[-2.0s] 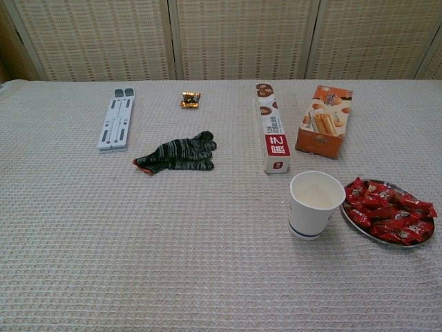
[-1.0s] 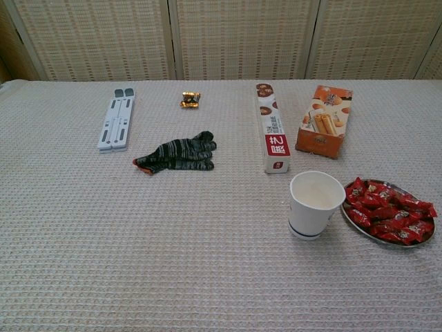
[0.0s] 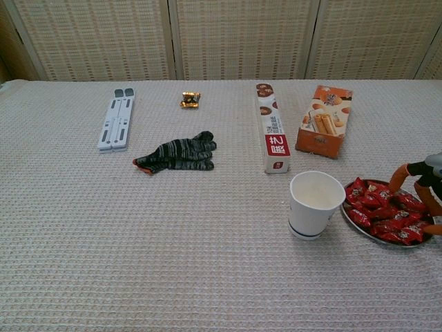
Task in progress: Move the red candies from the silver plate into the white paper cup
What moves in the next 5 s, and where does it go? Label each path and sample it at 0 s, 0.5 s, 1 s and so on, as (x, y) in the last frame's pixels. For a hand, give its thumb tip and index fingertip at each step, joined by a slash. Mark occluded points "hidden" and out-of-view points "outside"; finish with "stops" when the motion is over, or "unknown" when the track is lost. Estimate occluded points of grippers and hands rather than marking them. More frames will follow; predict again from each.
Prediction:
red wrapped candy: (416, 205) (422, 210) (425, 201) (408, 172) (355, 174) (337, 171) hidden hidden hidden hidden hidden
red wrapped candy: (384, 212) (381, 210) (381, 210) (381, 210) (381, 210) (381, 210) (381, 210) (381, 210) (381, 211) (384, 211) (387, 199)
red wrapped candy: (373, 200) (370, 200) (370, 200) (370, 200) (370, 200) (370, 200) (370, 200) (370, 200) (371, 201) (376, 204) (381, 205)
red wrapped candy: (385, 227) (383, 225) (383, 225) (383, 225) (383, 225) (383, 225) (383, 225) (383, 225) (382, 226) (377, 227) (375, 226)
red wrapped candy: (358, 217) (357, 216) (357, 216) (357, 216) (357, 216) (357, 216) (357, 216) (357, 216) (357, 215) (355, 212) (353, 209)
red wrapped candy: (416, 217) (407, 213) (405, 210) (405, 210) (405, 210) (405, 210) (405, 210) (405, 210) (405, 211) (405, 212) (401, 212)
robot hand with orange fingertips: (423, 230)/(392, 191) (413, 219)/(406, 208) (414, 208)/(412, 197) (395, 181)/(395, 171) (344, 184)/(342, 173) (329, 183)/(323, 169) (340, 190)/(316, 156) (380, 195)/(353, 158) (392, 215)/(368, 185) (386, 220)/(368, 200) (384, 207)/(375, 195)

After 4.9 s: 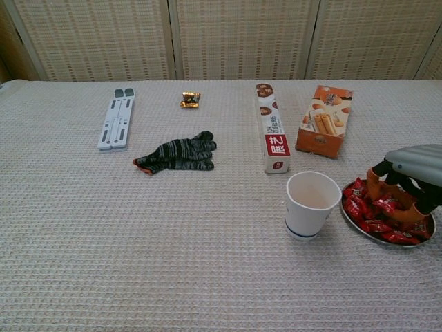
red wrapped candy: (387, 205) (389, 177) (366, 157) (337, 165) (336, 172) (309, 200) (303, 206) stops
red wrapped candy: (381, 205) (383, 202) (384, 201) (384, 201) (384, 201) (384, 201) (384, 201) (384, 201) (384, 201) (390, 208) (409, 221)
red wrapped candy: (416, 228) (416, 226) (416, 225) (416, 225) (416, 225) (416, 225) (416, 225) (416, 225) (416, 225) (419, 223) (424, 222)
red wrapped candy: (399, 222) (399, 222) (399, 222) (399, 222) (399, 222) (399, 222) (399, 222) (399, 222) (399, 222) (401, 223) (407, 227)
red wrapped candy: (402, 212) (400, 211) (399, 211) (399, 211) (399, 211) (399, 211) (399, 211) (399, 211) (399, 211) (405, 215) (419, 228)
robot hand with orange fingertips: (383, 212)/(374, 200) (388, 188)/(377, 174) (367, 167)/(355, 156) (336, 174)/(326, 164) (333, 184)/(323, 168) (337, 186)/(320, 164) (378, 182)/(335, 132) (420, 199)/(368, 146) (424, 232)/(377, 190) (417, 234)/(383, 203) (413, 229)/(404, 216)

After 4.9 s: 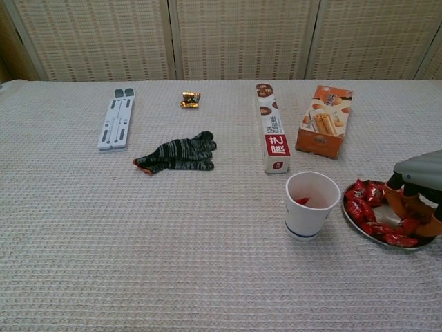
red wrapped candy: (409, 223) (408, 213) (401, 182) (363, 158) (323, 161) (316, 165) (311, 187) (301, 194) (296, 191) stops
red wrapped candy: (424, 223) (423, 222) (421, 194) (384, 171) (344, 176) (337, 180) (322, 197) (313, 205) stops
red wrapped candy: (376, 229) (376, 229) (376, 229) (376, 229) (376, 229) (376, 229) (376, 229) (376, 229) (376, 229) (376, 226) (376, 217)
red wrapped candy: (400, 240) (398, 240) (398, 240) (398, 240) (398, 240) (398, 240) (398, 240) (398, 240) (398, 240) (395, 238) (388, 229)
red wrapped candy: (355, 211) (355, 211) (355, 211) (355, 211) (355, 211) (355, 211) (355, 211) (355, 211) (355, 211) (355, 210) (362, 219)
red wrapped candy: (366, 210) (366, 210) (366, 210) (366, 210) (366, 210) (366, 210) (366, 210) (366, 210) (366, 210) (366, 208) (357, 203)
red wrapped candy: (407, 227) (405, 226) (403, 227) (402, 227) (402, 227) (402, 227) (402, 227) (402, 227) (402, 227) (399, 221) (397, 214)
robot hand with orange fingertips: (414, 231)/(404, 217) (409, 220)/(405, 211) (400, 190)/(397, 179) (362, 167)/(358, 154) (322, 170)/(318, 157) (315, 174)/(312, 161) (317, 177)/(308, 162) (349, 183)/(319, 149) (390, 210)/(348, 170) (400, 233)/(364, 198) (393, 228)/(380, 210)

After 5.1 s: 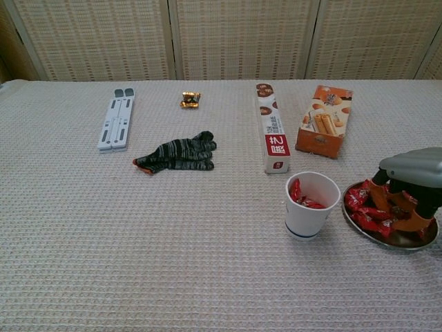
red wrapped candy: (376, 214) (380, 206) (379, 194) (345, 169) (321, 182) (309, 196) stops
red wrapped candy: (387, 226) (391, 211) (392, 187) (359, 165) (334, 163) (326, 164) (317, 197) (325, 202) stops
robot hand with orange fingertips: (392, 225)/(385, 212) (392, 218)/(393, 205) (394, 195)/(395, 184) (359, 174)/(359, 160) (332, 173)/(335, 157) (323, 175)/(329, 158) (340, 185)/(322, 165) (375, 185)/(345, 154) (397, 222)/(367, 192) (387, 228)/(360, 202) (379, 223)/(352, 194)

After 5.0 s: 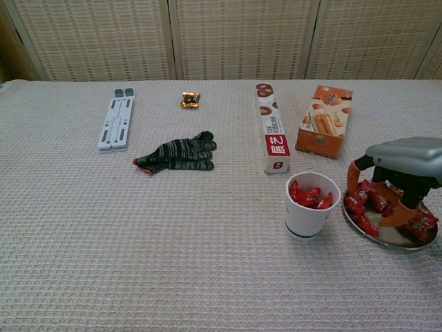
red wrapped candy: (367, 225) (367, 226) (368, 226) (368, 227) (372, 226) (376, 212) (373, 185) (333, 175) (313, 195) (309, 199) (307, 201)
red wrapped candy: (354, 205) (361, 209) (371, 213) (378, 216) (382, 218) stops
robot hand with orange fingertips: (379, 223)/(352, 194) (379, 230)/(353, 204) (380, 235)/(359, 211) (381, 237)/(366, 217) (381, 236)/(373, 219) (384, 221)/(379, 205) (381, 196)/(377, 181) (340, 185)/(338, 169) (338, 185)/(327, 174) (378, 204)/(360, 185) (402, 222)/(383, 202)

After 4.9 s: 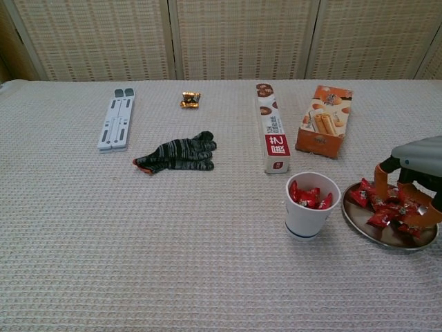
red wrapped candy: (382, 218) (384, 218) (398, 230) (391, 215) (363, 182) (340, 174) (325, 185) (320, 190) stops
red wrapped candy: (394, 210) (398, 210) (395, 210) (394, 210) (394, 210) (394, 210) (394, 210) (394, 210) (394, 210) (398, 210) (406, 213)
red wrapped candy: (414, 227) (414, 225) (427, 234) (415, 232) (414, 231) (413, 230) (413, 230) (413, 230) (413, 230) (412, 233) (411, 236)
robot hand with orange fingertips: (402, 219)/(383, 201) (404, 233)/(383, 210) (403, 234)/(402, 220) (396, 223)/(400, 208) (365, 189)/(373, 174) (342, 180)/(345, 166) (354, 183)/(343, 164) (389, 195)/(370, 172) (409, 211)/(389, 187) (407, 220)/(390, 196) (407, 225)/(402, 205)

